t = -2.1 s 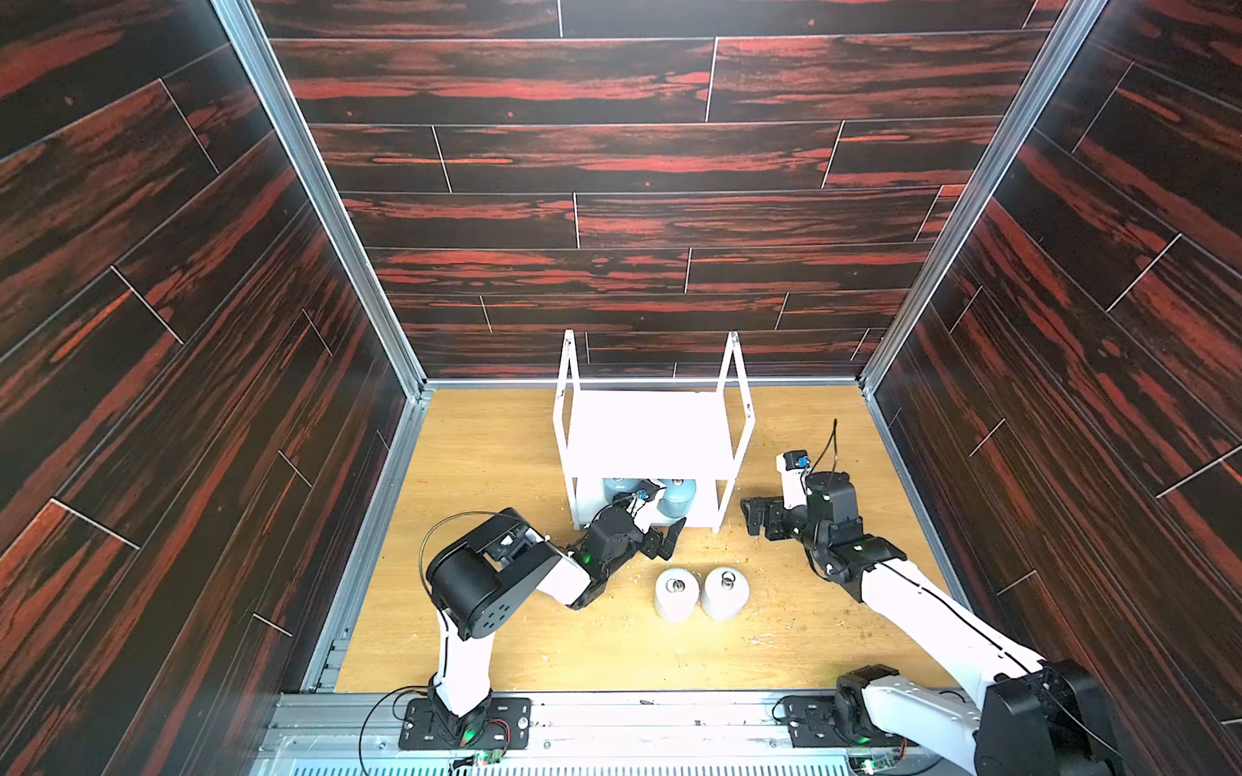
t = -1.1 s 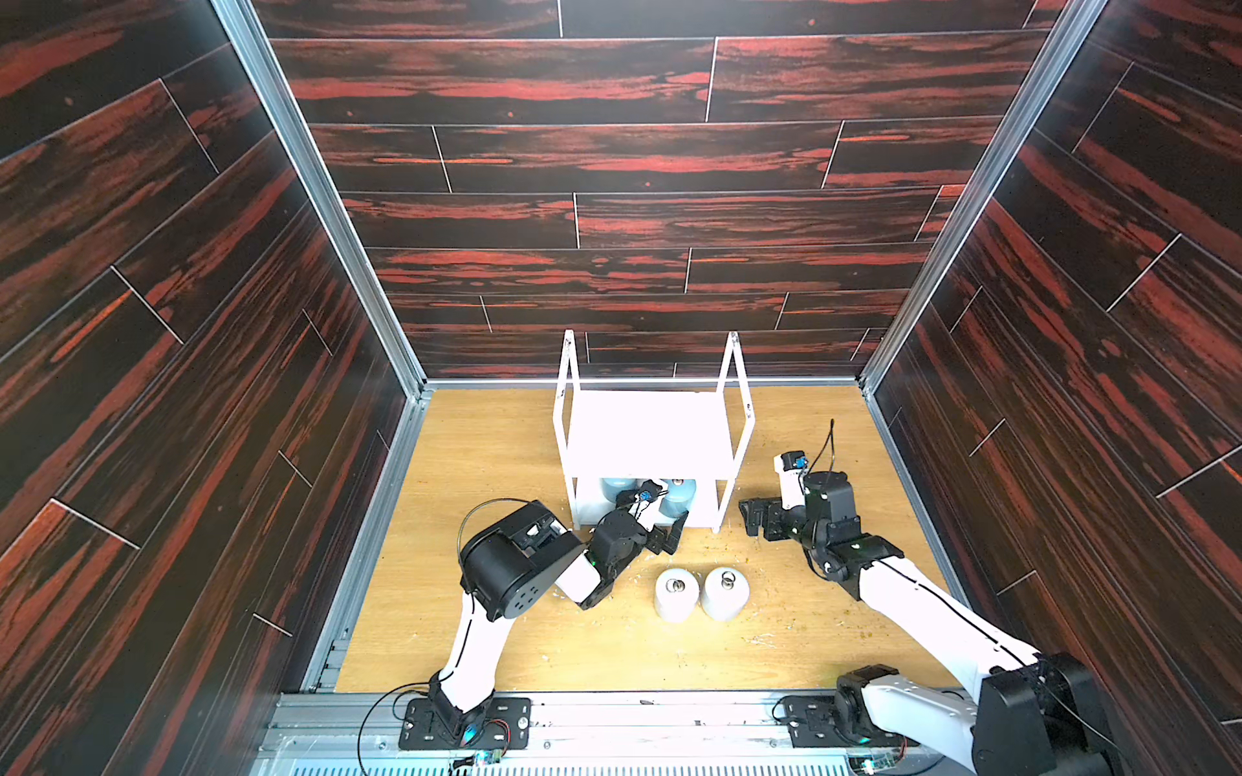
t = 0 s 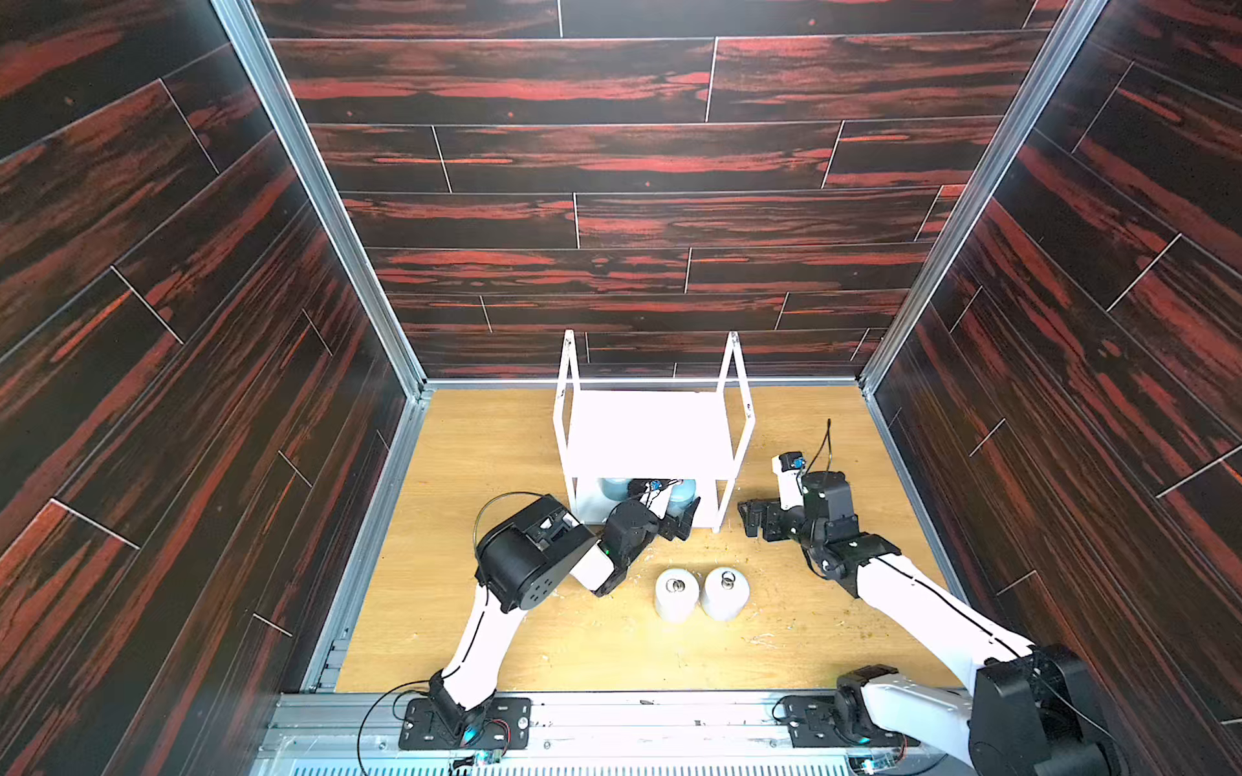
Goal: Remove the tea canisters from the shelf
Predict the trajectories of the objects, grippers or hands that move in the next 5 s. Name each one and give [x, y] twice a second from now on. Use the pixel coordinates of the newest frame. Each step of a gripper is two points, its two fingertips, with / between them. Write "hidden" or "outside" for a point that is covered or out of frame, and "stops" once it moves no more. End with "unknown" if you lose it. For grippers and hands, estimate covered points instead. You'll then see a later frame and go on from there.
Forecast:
blue tea canister: [677, 493] [676, 493] [674, 496] [669, 505] [661, 513] [653, 522] [645, 535] [634, 554] [619, 569] [621, 580] [621, 580]
left gripper: [656, 473]/[701, 497] [658, 474]/[700, 493] [656, 479]/[697, 498] [649, 490]/[692, 511] [639, 500]/[684, 521] [631, 509]/[676, 530] [622, 522]/[667, 543] [610, 542]/[655, 562] [596, 556]/[641, 575] [598, 566]/[644, 586] [598, 566]/[644, 586]

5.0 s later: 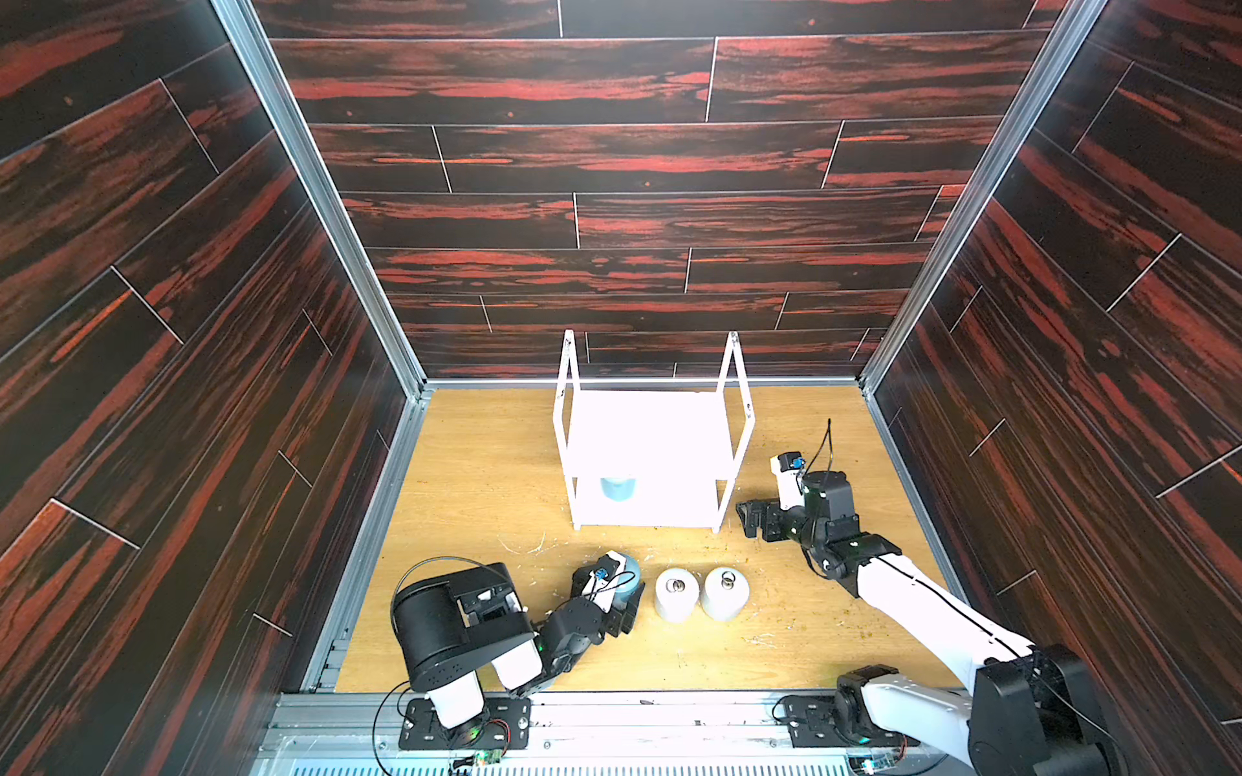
left gripper: [598, 566]/[644, 586] [600, 568]/[647, 588] [601, 568]/[650, 590] [593, 568]/[650, 598] [591, 568]/[648, 599] [590, 570]/[646, 603] [584, 563]/[642, 596] [579, 551]/[636, 584] [577, 527]/[630, 556] [582, 500]/[637, 522] [586, 492]/[642, 509]

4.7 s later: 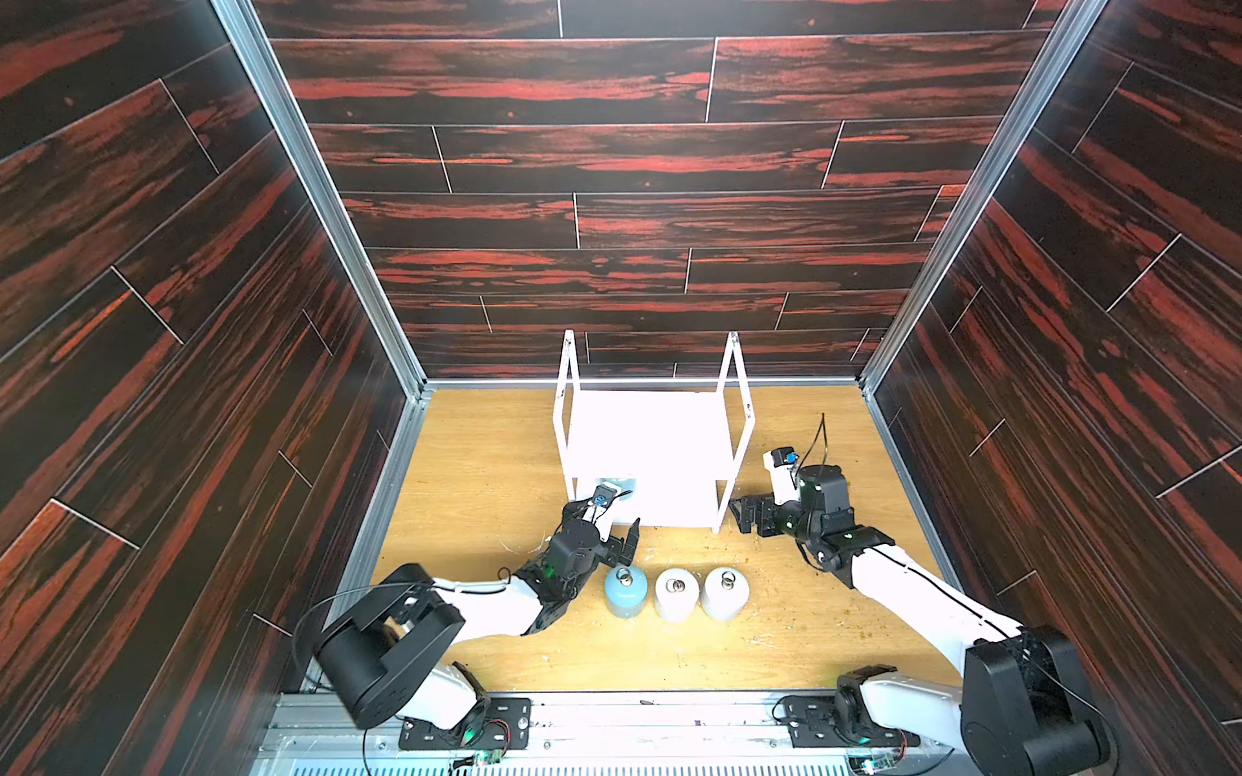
left gripper: [584, 497]/[640, 516] [587, 489]/[643, 504] [588, 483]/[642, 493] [586, 481]/[642, 489] stops
right gripper: [730, 501]/[741, 532] [730, 504]/[740, 535] [730, 506]/[739, 537] [730, 506]/[739, 537] [730, 506]/[739, 537] [728, 509]/[739, 540] [726, 521]/[741, 551] [721, 524]/[739, 555] stops

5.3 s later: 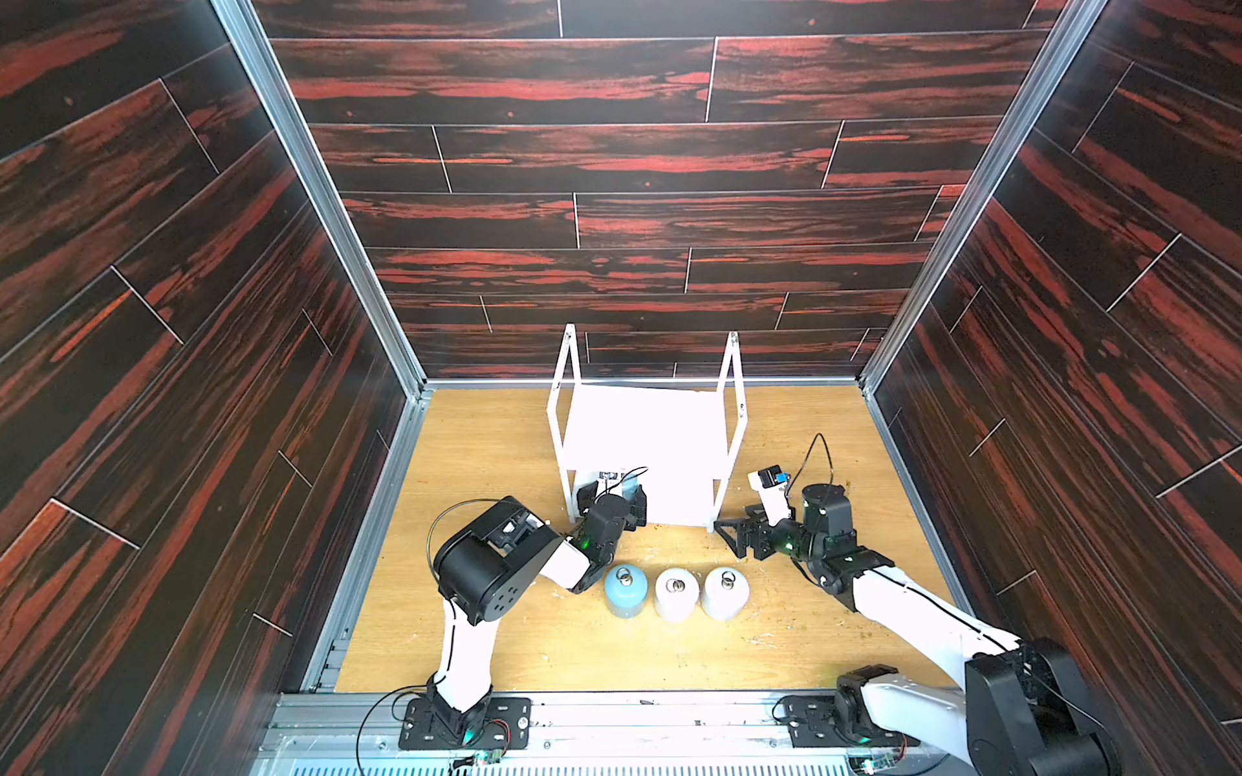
blue tea canister: [621, 481] [621, 481] [620, 483] [615, 495] [605, 507] [600, 511] [595, 520] [586, 539] [576, 560] [575, 575] [576, 579]
left gripper: [590, 477]/[644, 483] [592, 475]/[646, 481] [595, 478]/[643, 483] [588, 490]/[637, 496] [579, 501]/[630, 510] [575, 506]/[627, 517] [570, 514]/[621, 526] [561, 532]/[610, 543] [550, 553]/[599, 564] [548, 567]/[599, 579] [549, 571]/[602, 583]

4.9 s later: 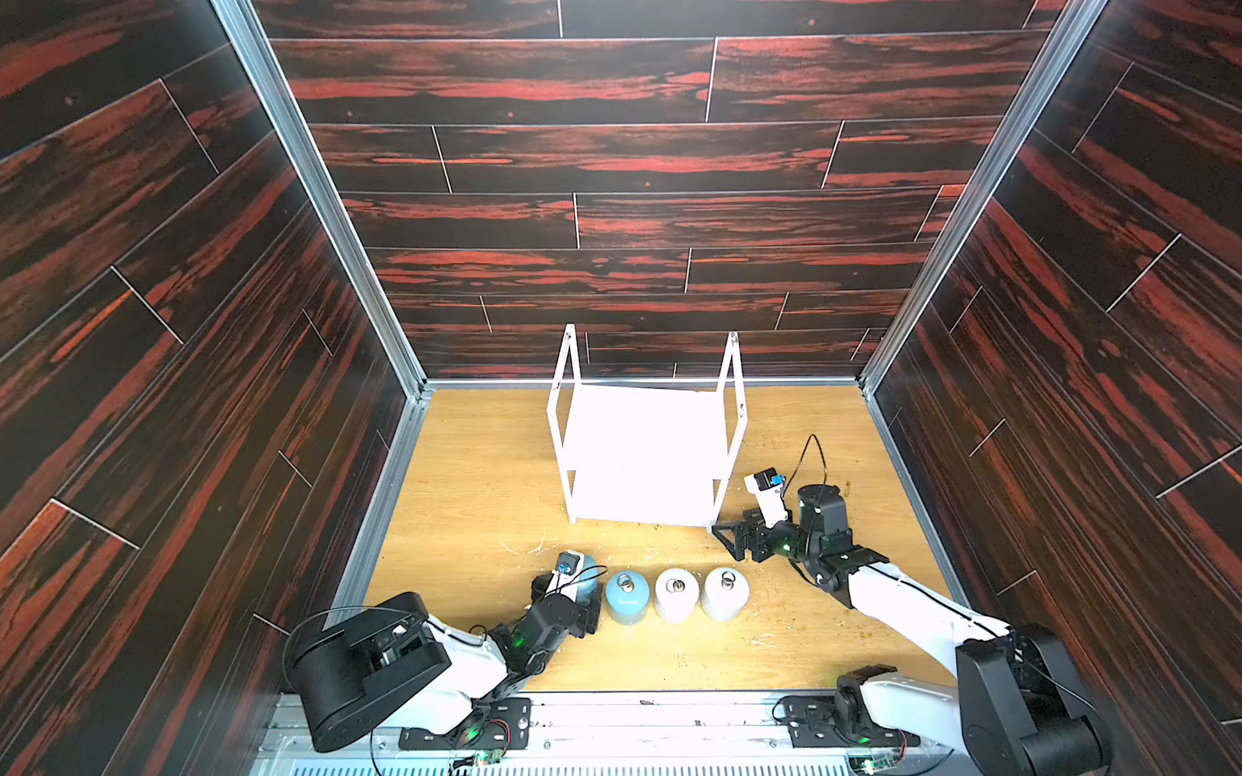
left gripper: [549, 570]/[602, 582] [547, 572]/[603, 586] [543, 575]/[603, 589] [540, 578]/[603, 592] [536, 580]/[600, 595] [524, 564]/[584, 578] [498, 523]/[549, 531] [473, 482]/[514, 483] [446, 484]/[497, 476] stops
right gripper: [712, 528]/[737, 559] [712, 528]/[737, 559] [712, 528]/[737, 559] [712, 528]/[737, 559] [712, 528]/[737, 559] [721, 520]/[742, 550] [741, 499]/[754, 529] [762, 479]/[766, 509] [776, 480]/[772, 508] [787, 476]/[780, 511] [790, 475]/[782, 512]

